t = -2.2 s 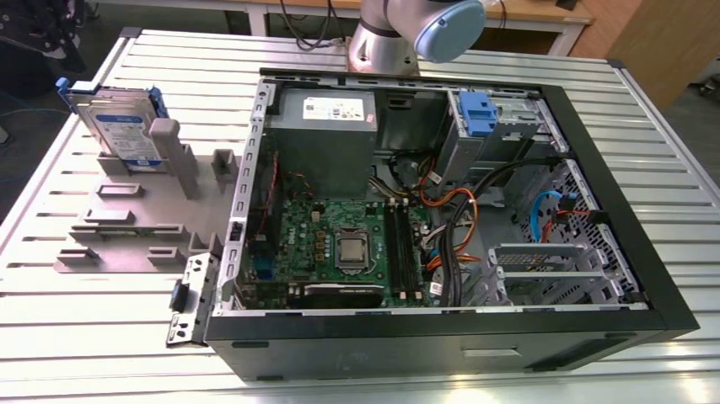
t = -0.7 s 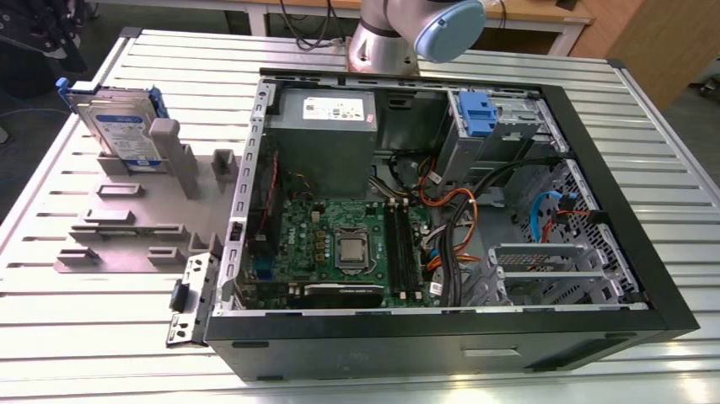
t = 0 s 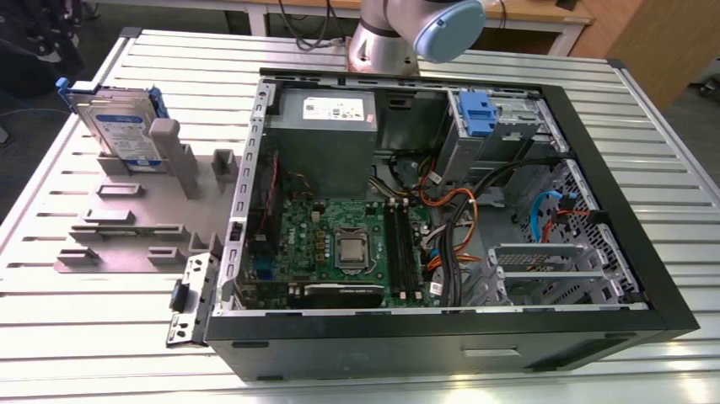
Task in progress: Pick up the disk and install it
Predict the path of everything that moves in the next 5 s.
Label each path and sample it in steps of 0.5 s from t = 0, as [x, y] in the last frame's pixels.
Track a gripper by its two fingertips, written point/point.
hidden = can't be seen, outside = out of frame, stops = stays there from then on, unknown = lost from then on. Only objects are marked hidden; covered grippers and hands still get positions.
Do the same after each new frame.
gripper: [78, 72]/[77, 73] [87, 70]/[74, 82] [91, 69]/[70, 90] [91, 70]/[70, 92] [91, 71]/[70, 93] [91, 72]/[71, 93] [92, 75]/[72, 97] [93, 78]/[75, 100] stops

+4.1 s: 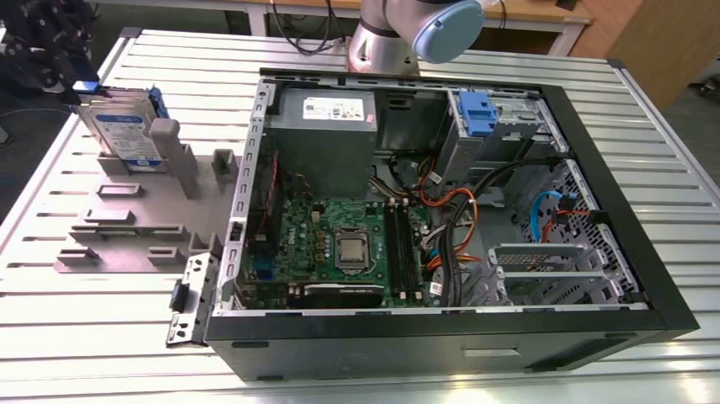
gripper: [93, 81]/[76, 103] [94, 82]/[77, 104] [95, 82]/[78, 104] [96, 82]/[80, 103] [97, 82]/[80, 104] [97, 84]/[81, 106] [98, 88]/[82, 109] [101, 92]/[85, 113] stops

